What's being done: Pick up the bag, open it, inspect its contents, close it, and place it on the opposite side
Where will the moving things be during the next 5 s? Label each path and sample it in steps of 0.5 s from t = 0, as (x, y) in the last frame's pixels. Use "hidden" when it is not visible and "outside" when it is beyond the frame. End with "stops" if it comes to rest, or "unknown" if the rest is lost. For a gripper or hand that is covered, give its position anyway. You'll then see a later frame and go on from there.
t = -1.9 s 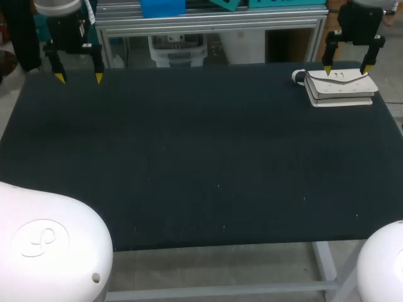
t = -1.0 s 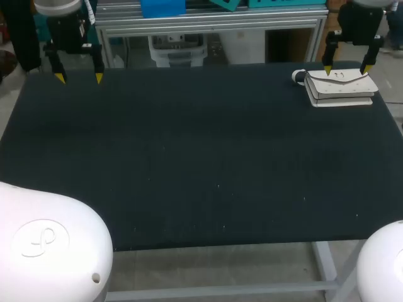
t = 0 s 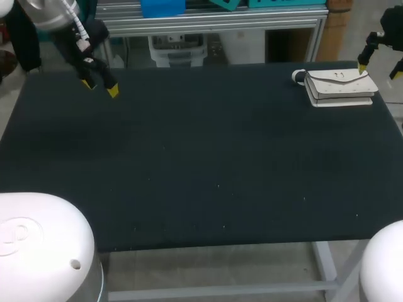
white handbag: (340, 87) (340, 87) (340, 87) (340, 87) (340, 87) (340, 87) (340, 87) (336, 87) (320, 92) (300, 102) (283, 110)
robot's left gripper: (102, 86) (116, 96) (128, 98) (135, 109) (139, 111) (141, 115) stops
robot's right gripper: (379, 73) (393, 78) (389, 82) (386, 84) (386, 85) (380, 86) (374, 87) (369, 85) (355, 90) (329, 101) (325, 103)

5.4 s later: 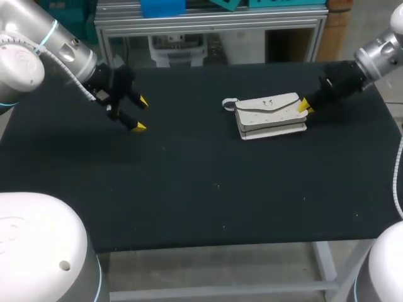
white handbag: (269, 116) (237, 128) (217, 135) (208, 137) stops
robot's left gripper: (142, 115) (142, 115) (142, 115) (142, 115) (142, 115) (142, 115) (146, 112) (157, 118) (159, 114) (169, 114) (176, 115)
robot's right gripper: (303, 111) (268, 128) (249, 134) (241, 138) (252, 124) (251, 125) (246, 128) (241, 139) (244, 142) (238, 146) (236, 142)

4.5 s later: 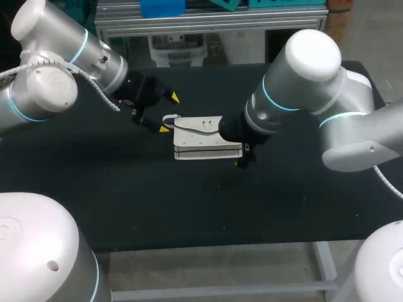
robot's left gripper: (169, 114) (176, 115) (179, 116) (181, 115) (185, 117) (189, 122) (192, 123) (192, 127) (194, 129) (196, 124) (191, 109)
robot's right gripper: (238, 146) (236, 142) (233, 140) (232, 140) (232, 141) (230, 141) (228, 145) stops

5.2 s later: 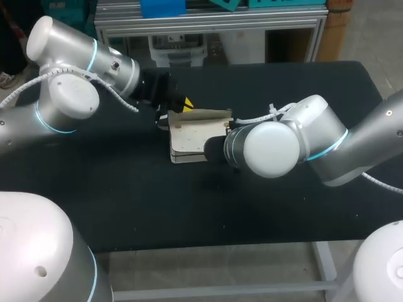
white handbag: (202, 135) (203, 136) (203, 136) (203, 135) (203, 133) (203, 131) (202, 127) (204, 122) stops
robot's left gripper: (188, 106) (186, 113) (191, 116) (196, 111) (195, 109) (196, 108) (196, 99) (196, 89) stops
robot's right gripper: (229, 145) (229, 145) (229, 145) (229, 145) (229, 145) (228, 144) (229, 136) (235, 125) (236, 115) (232, 105) (226, 107)

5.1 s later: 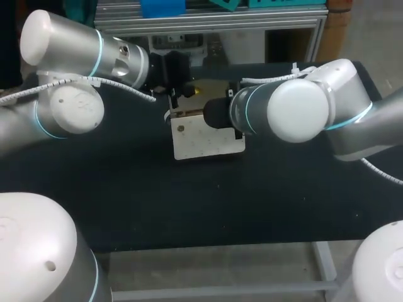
white handbag: (206, 119) (207, 120) (208, 119) (207, 117) (206, 118) (204, 122) (204, 123) (204, 123) (204, 123) (203, 125) (208, 128)
robot's right gripper: (226, 108) (228, 113) (226, 104) (226, 112) (227, 118) (223, 120) (223, 121) (223, 121) (223, 120) (222, 110) (227, 109)

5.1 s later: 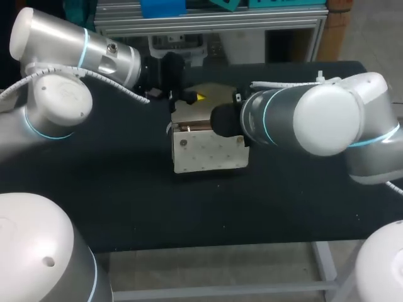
white handbag: (209, 129) (210, 131) (212, 132) (212, 135) (212, 138) (212, 139) (211, 140) (210, 140) (211, 142) (211, 144) (211, 146)
robot's left gripper: (201, 95) (202, 101) (205, 106) (203, 113) (205, 116) (206, 116) (205, 116) (205, 119) (205, 120) (205, 129) (207, 133)
robot's right gripper: (231, 113) (243, 135) (245, 151) (244, 161) (242, 156) (237, 152) stops

